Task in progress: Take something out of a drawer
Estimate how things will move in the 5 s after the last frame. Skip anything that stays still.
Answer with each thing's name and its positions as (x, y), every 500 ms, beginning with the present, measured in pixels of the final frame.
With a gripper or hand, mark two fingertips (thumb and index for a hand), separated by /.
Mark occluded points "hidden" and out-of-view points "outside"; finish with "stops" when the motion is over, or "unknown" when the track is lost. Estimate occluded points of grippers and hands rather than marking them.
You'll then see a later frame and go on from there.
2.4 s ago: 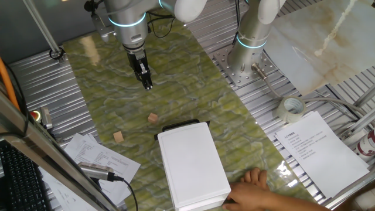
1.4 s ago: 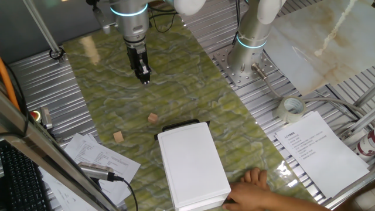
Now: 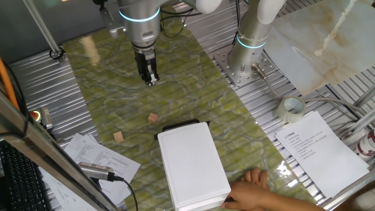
gripper: (148, 84)/(148, 84) (151, 89)/(151, 89) (151, 89)/(151, 89) (151, 88)/(151, 88) (151, 88)/(151, 88) (151, 88)/(151, 88) (151, 89)/(151, 89) (154, 89)/(154, 89) (166, 93)/(166, 93) (166, 92)/(166, 92) (170, 98)/(168, 94)

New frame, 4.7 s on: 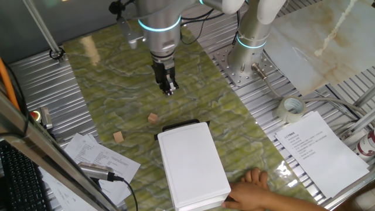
gripper: (166, 92)/(166, 92) (173, 101)/(171, 96) (178, 115)/(174, 106) (180, 118)/(176, 109) (180, 117)/(176, 109) (180, 120)/(177, 111) (179, 122)/(176, 113) (180, 125)/(177, 117) (180, 124)/(178, 115) stops

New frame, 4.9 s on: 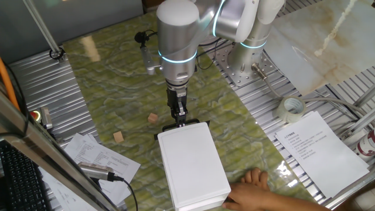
white drawer with black handle: (192, 162) (192, 162) (192, 162) (191, 159) (190, 156) (189, 155) (188, 150) (187, 146) stops
gripper: (179, 124)/(175, 115) (179, 125)/(174, 112) (177, 124)/(172, 110) (175, 123)/(172, 112) (175, 119)/(171, 111) (174, 117)/(170, 108) (172, 113)/(169, 104) (171, 107)/(167, 98) (170, 104)/(166, 96) stops

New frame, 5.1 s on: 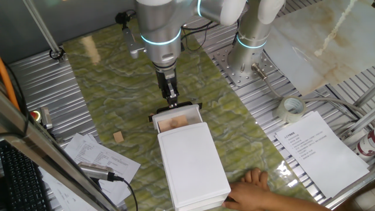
gripper: (171, 104)/(167, 95) (172, 112)/(169, 103) (172, 113)/(168, 104) (176, 114)/(172, 105) (178, 120)/(172, 112) (179, 122)/(170, 115) (179, 122)/(169, 117) (178, 123)/(167, 120) (179, 124)/(168, 121) (176, 124)/(171, 122) (178, 119)/(173, 117)

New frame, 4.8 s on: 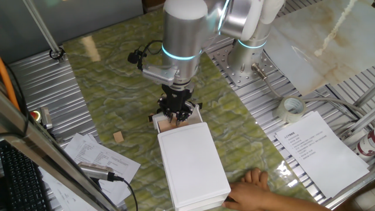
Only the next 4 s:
small wooden block: (174, 121) (172, 111) (169, 98) (165, 89) (160, 88) (159, 91) (163, 93) stops
hand on the left: (223, 204)/(227, 185) (223, 204)/(227, 185) (222, 205)/(227, 185) (222, 206)/(227, 186) (222, 206)/(227, 186) (223, 206)/(227, 186) (223, 207)/(227, 186) (226, 205)/(227, 185) (231, 198)/(227, 182)
gripper: (177, 123)/(172, 121) (176, 114)/(171, 112) (173, 97)/(169, 96) (166, 86)/(163, 84) (162, 88)/(159, 86) (159, 92)/(157, 89) (161, 93)/(155, 87) (165, 92)/(154, 83) (162, 89)/(160, 86)

